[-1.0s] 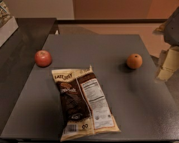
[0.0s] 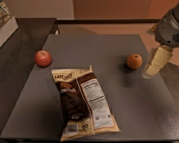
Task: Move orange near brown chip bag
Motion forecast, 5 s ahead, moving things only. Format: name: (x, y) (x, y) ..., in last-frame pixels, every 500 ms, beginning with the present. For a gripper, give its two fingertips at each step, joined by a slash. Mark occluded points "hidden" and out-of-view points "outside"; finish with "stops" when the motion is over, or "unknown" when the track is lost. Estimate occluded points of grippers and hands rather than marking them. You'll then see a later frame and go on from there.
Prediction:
orange: (135, 61) (135, 61) (135, 61) (135, 61) (135, 61) (135, 61) (135, 61) (133, 61) (129, 60) (123, 68) (120, 76)
robot gripper: (146, 77)/(148, 32) (138, 74)/(142, 34) (135, 72)/(140, 36) (134, 73)/(139, 39) (133, 73)/(138, 42) (133, 71)/(136, 47) (132, 70)/(134, 52) (131, 69)/(132, 55) (127, 68)/(127, 54) (121, 77)/(120, 62) (118, 86)/(116, 69)

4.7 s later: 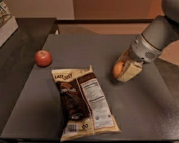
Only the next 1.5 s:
orange: (121, 71) (119, 79) (118, 84) (118, 84)
robot gripper: (119, 80)/(117, 64) (117, 89)/(115, 72) (115, 94)/(114, 77) (115, 94)/(114, 77)

